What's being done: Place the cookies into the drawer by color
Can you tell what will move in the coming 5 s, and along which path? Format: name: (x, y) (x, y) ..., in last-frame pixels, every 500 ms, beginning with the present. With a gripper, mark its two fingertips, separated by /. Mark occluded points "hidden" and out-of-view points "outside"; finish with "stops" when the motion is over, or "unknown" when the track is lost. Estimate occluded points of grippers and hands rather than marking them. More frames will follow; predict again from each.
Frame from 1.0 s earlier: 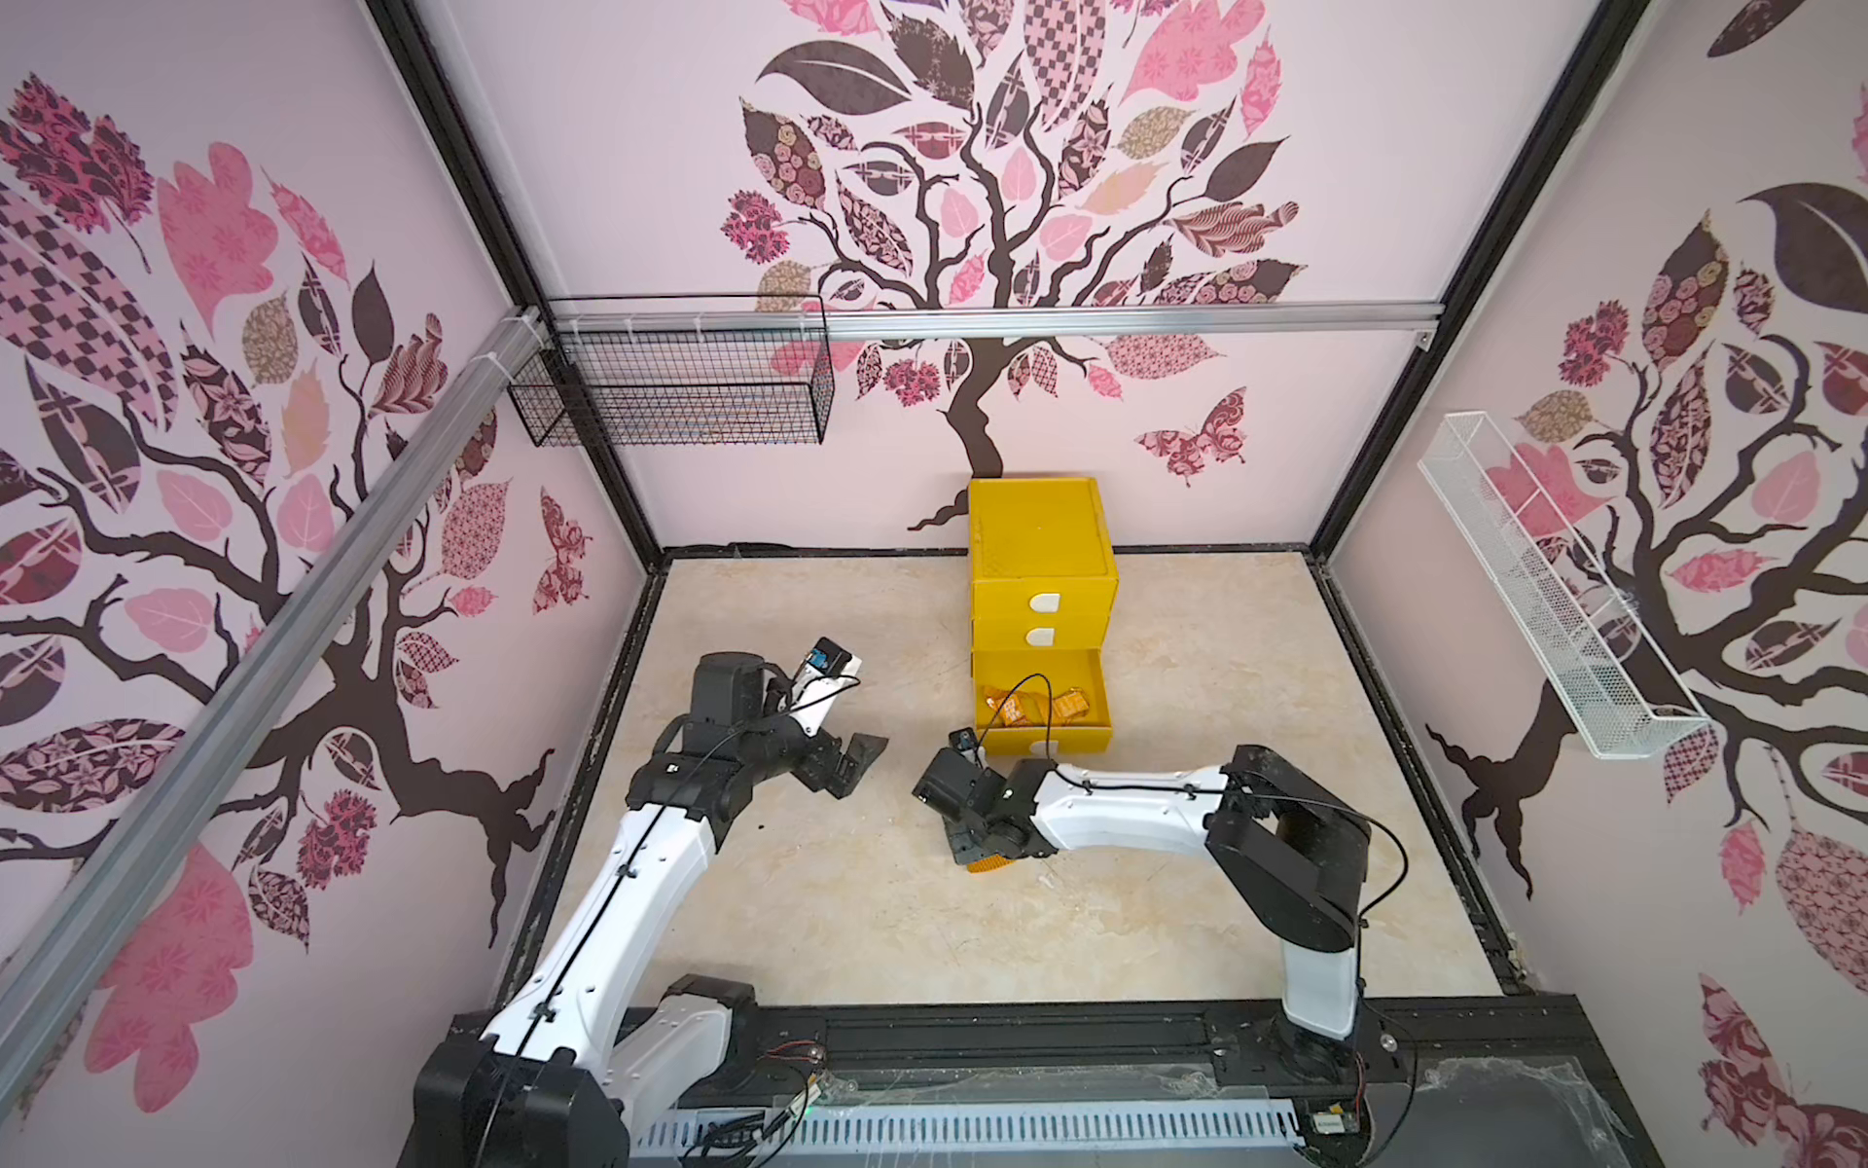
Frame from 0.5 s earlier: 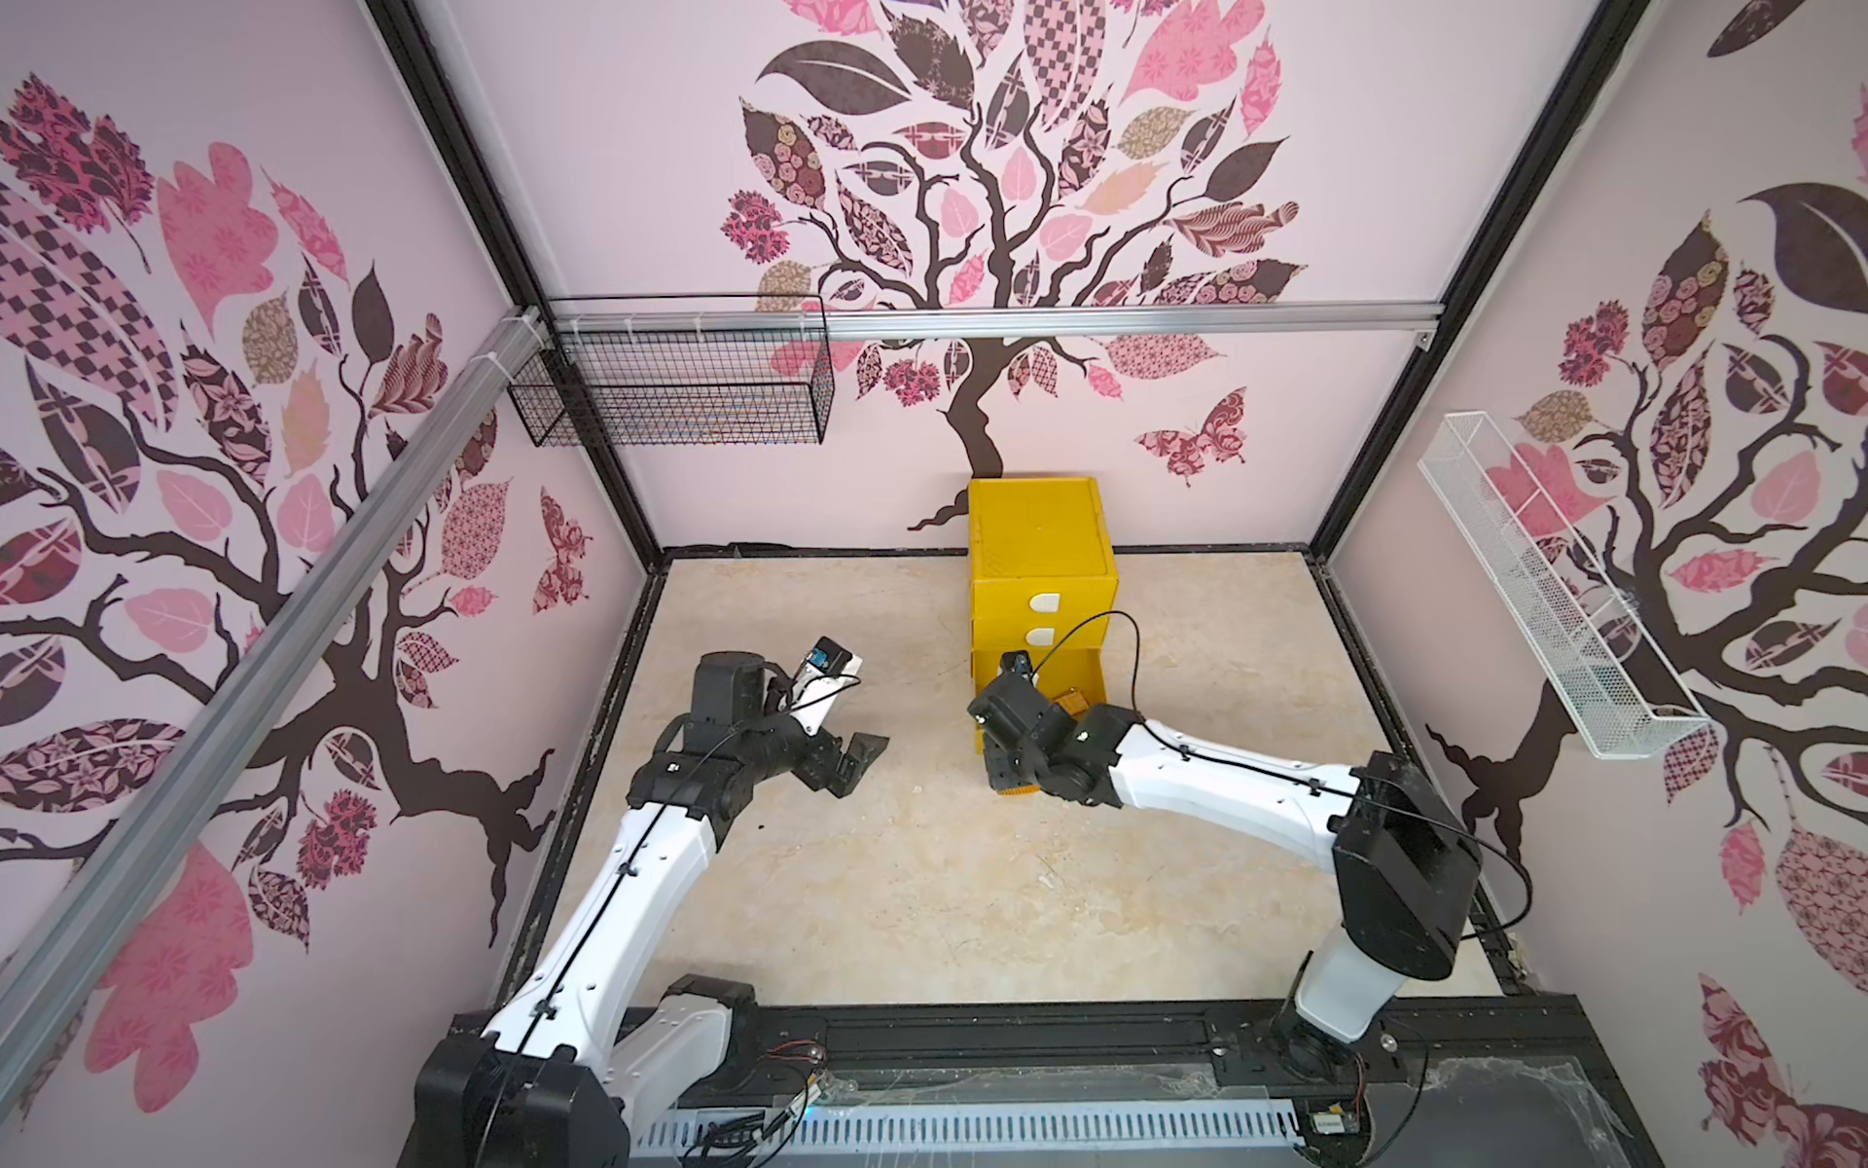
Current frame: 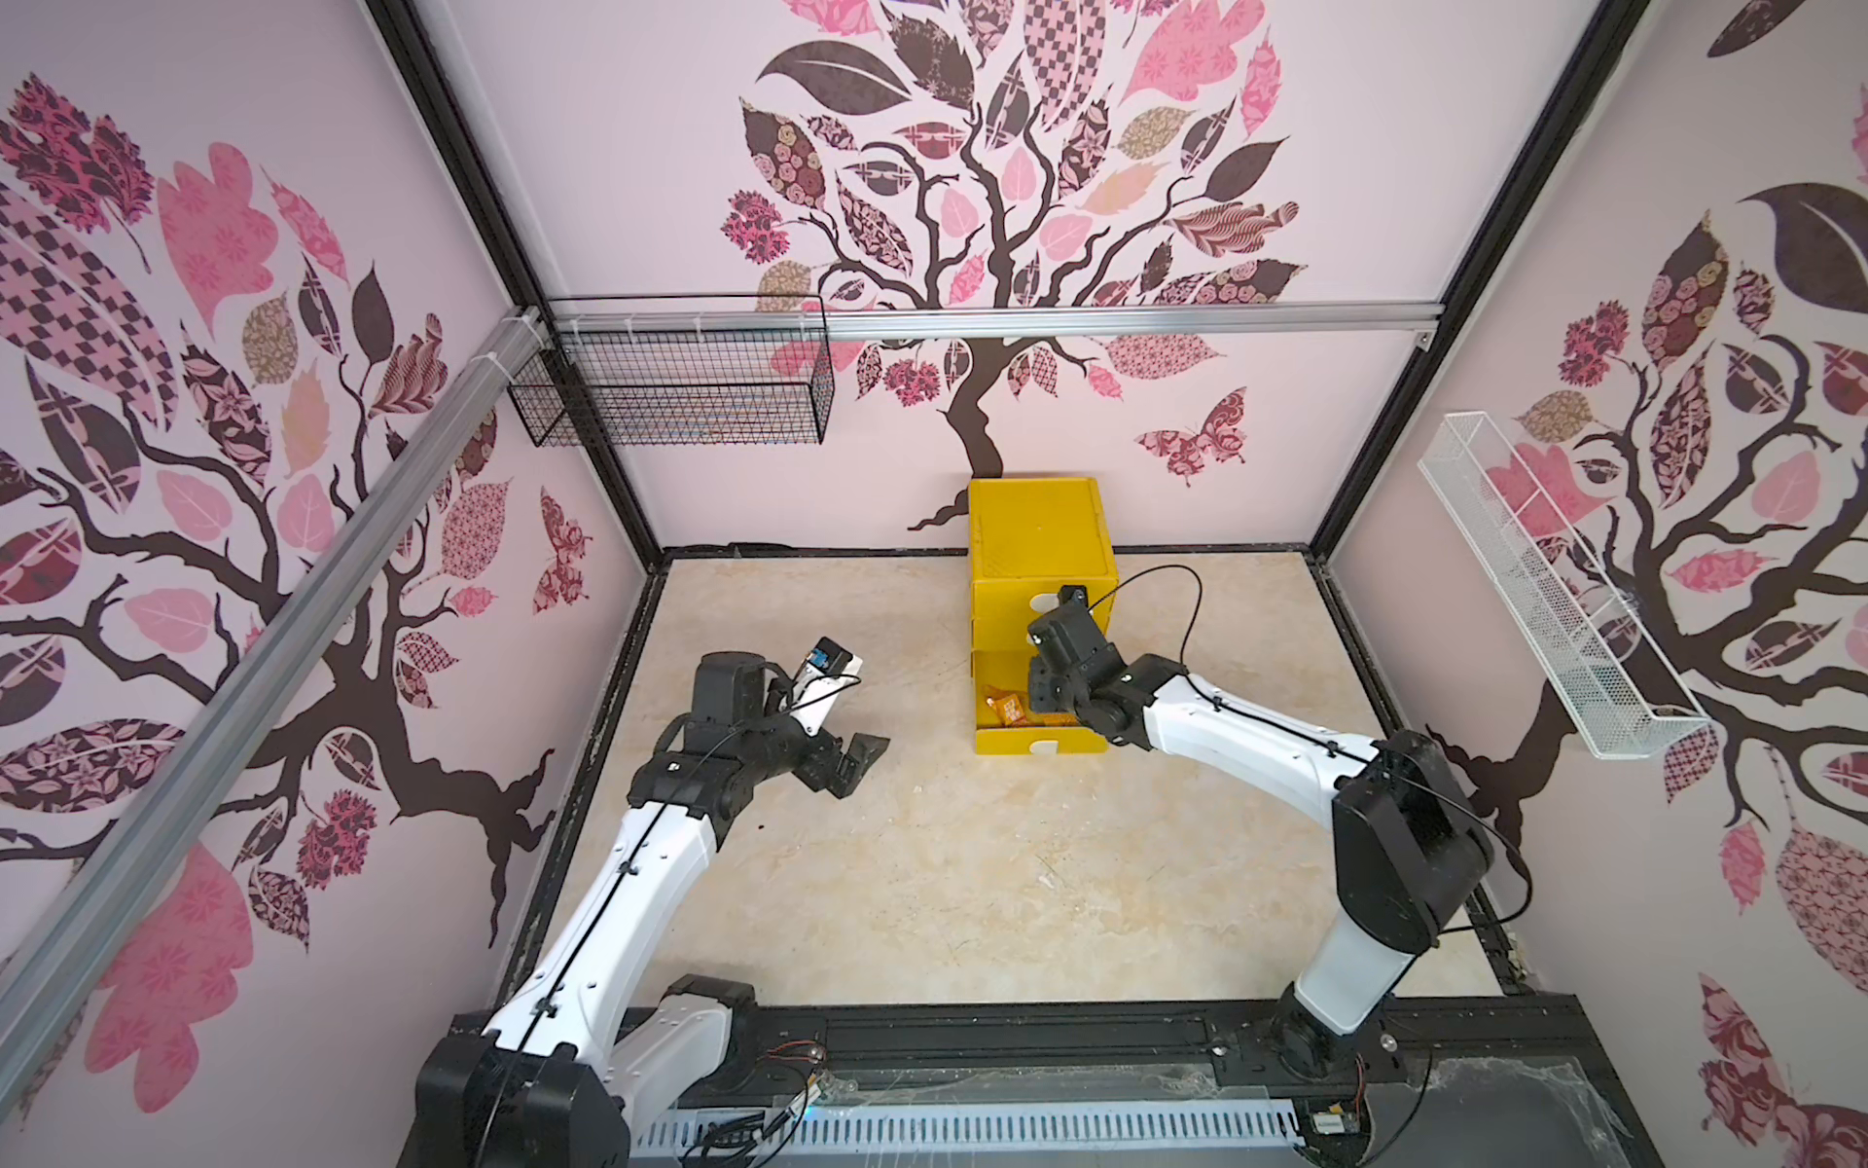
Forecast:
yellow drawer with white handle: (1042, 704) (1042, 704) (1042, 704) (1042, 704) (1042, 704) (1042, 704) (1040, 678) (1037, 653) stops
robot's left gripper: (831, 701)/(886, 743) (830, 701)/(885, 742) (838, 642)/(896, 683) (892, 565)/(951, 595) (934, 543)/(985, 543) (954, 557)/(1000, 550) (957, 558)/(1000, 552) (958, 558)/(1000, 552) (959, 558)/(1000, 552) (942, 566)/(993, 560) (874, 590)/(935, 594)
robot's right gripper: (1039, 672)/(1063, 672) (1020, 656)/(1064, 656) (1039, 678)/(1098, 678) (1078, 731)/(1140, 732) (1089, 765)/(1146, 767) (1082, 744)/(1132, 750) (1073, 708)/(1121, 718) (1054, 669)/(1099, 685) (1053, 663)/(1095, 684) (1068, 684)/(1112, 706) (1122, 673)/(1186, 690)

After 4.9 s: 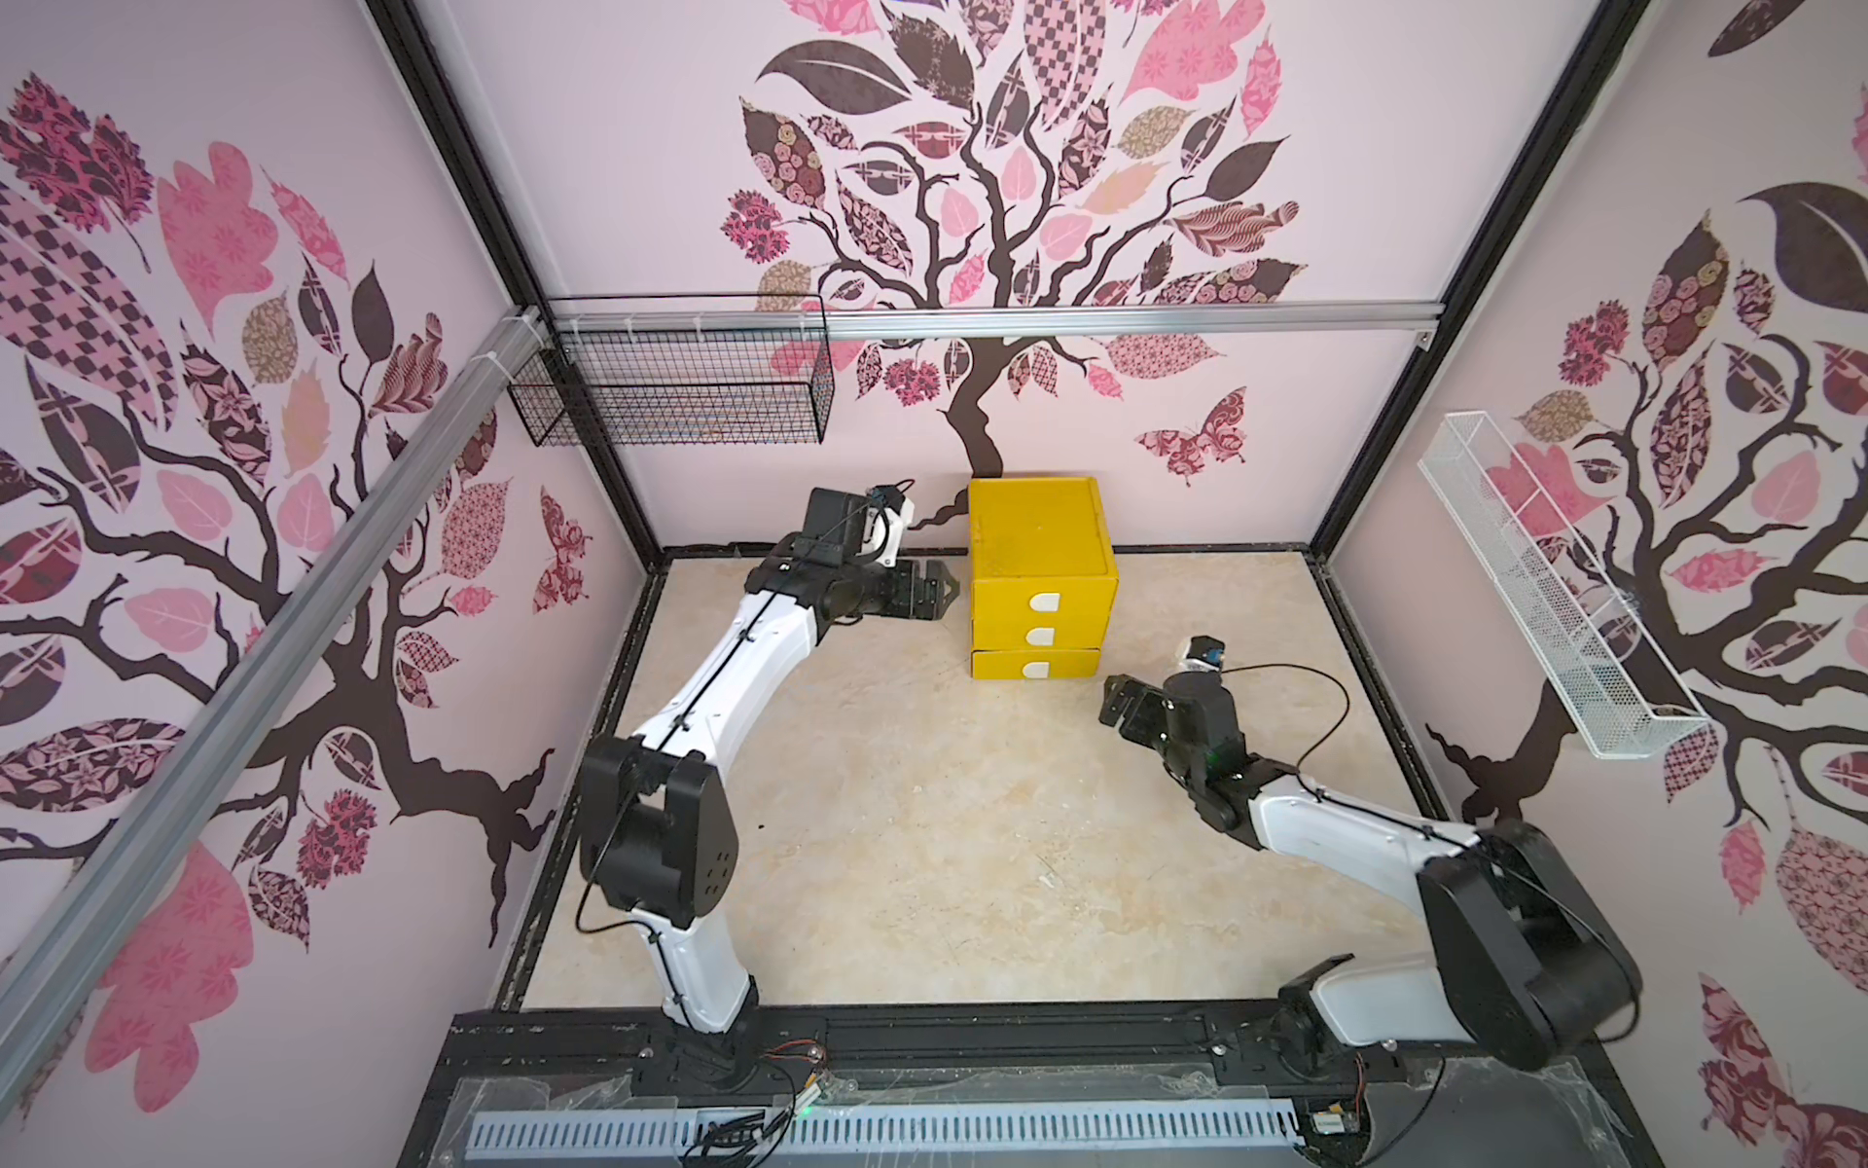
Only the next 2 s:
robot's left gripper: (892, 585)/(951, 588) (820, 659)/(883, 671) (793, 691)/(856, 705) (749, 703)/(814, 705) (735, 703)/(801, 701)
robot's right gripper: (1109, 680)/(1169, 701) (1159, 683)/(1233, 683) (1209, 675)/(1284, 684) (1206, 696)/(1276, 706) (1204, 685)/(1274, 695)

